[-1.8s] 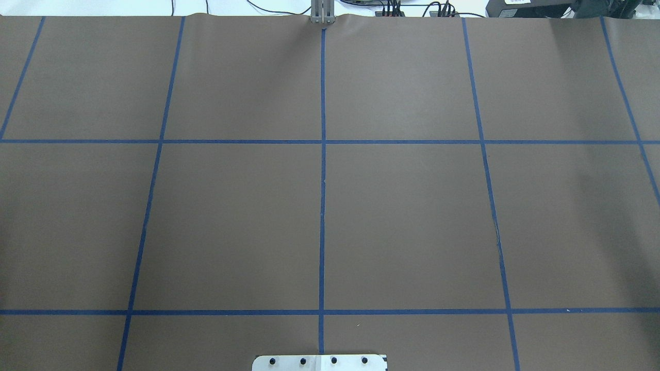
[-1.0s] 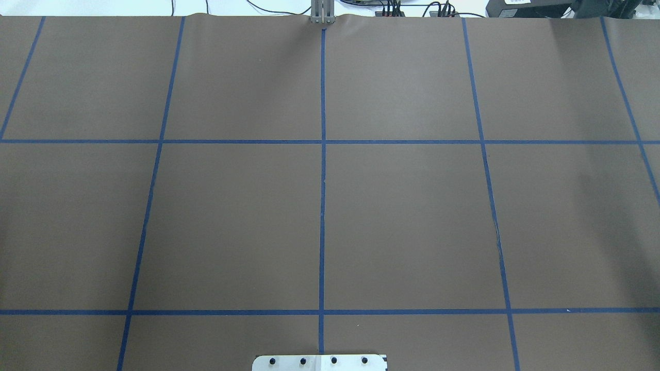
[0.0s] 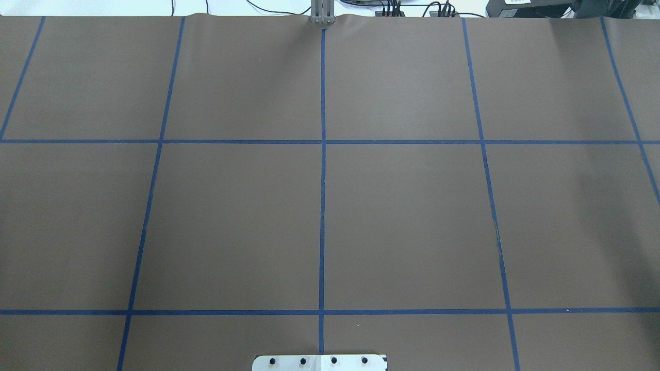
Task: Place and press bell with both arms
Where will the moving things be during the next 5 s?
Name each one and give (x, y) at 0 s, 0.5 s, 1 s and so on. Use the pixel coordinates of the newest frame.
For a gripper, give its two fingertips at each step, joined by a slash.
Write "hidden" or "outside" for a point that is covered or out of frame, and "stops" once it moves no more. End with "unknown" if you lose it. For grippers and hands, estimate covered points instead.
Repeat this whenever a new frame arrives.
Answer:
blue call bell: hidden hidden hidden hidden hidden hidden hidden hidden hidden (97, 183) (215, 181)
robot's left gripper: outside outside outside outside outside outside outside outside outside (82, 187)/(113, 183) (199, 184)/(231, 179)

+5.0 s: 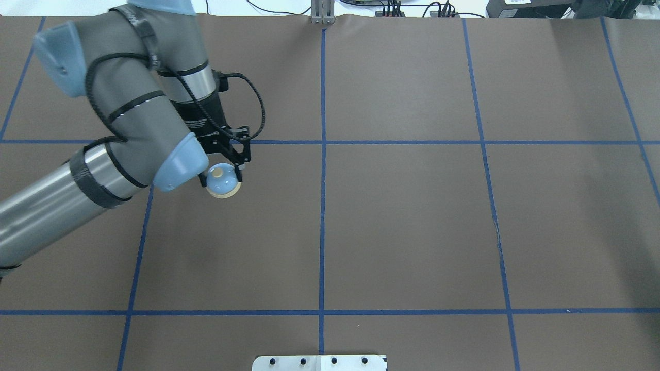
blue call bell: (223, 180) (279, 183) (314, 181) (321, 184) stops
robot's left gripper: (206, 184)/(237, 180) (280, 185)/(308, 181) (305, 184)/(331, 180) (310, 187)/(336, 183) (310, 190)/(339, 187) (310, 179)/(347, 174) (244, 165)/(284, 159) (136, 171)/(176, 171) (90, 175)/(130, 179) stops
robot's right gripper: outside outside outside outside outside outside (595, 150)/(629, 145) (477, 150)/(511, 152) (373, 175)/(374, 175) (328, 181)/(328, 181) (324, 185)/(324, 185)

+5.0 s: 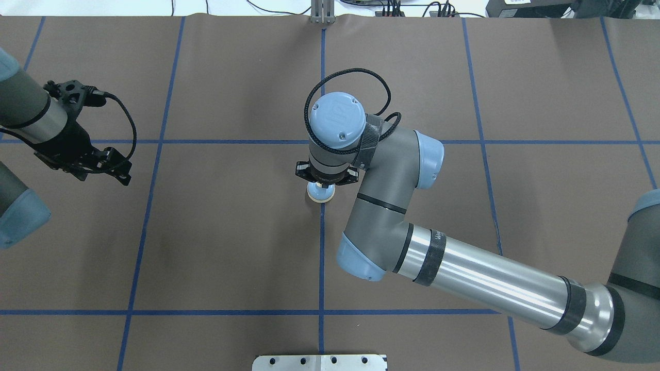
robot's left gripper: (87, 177)/(127, 181) (89, 177)/(128, 182) (89, 177)/(129, 182) (85, 173)/(125, 178) (56, 163)/(96, 169) outside/(13, 170) outside outside outside outside outside
robot's right gripper: (324, 185)/(324, 185) (316, 186)/(316, 186) (332, 179)/(332, 179) (413, 171)/(413, 171) (505, 165)/(538, 165) (625, 164)/outside outside outside outside outside outside

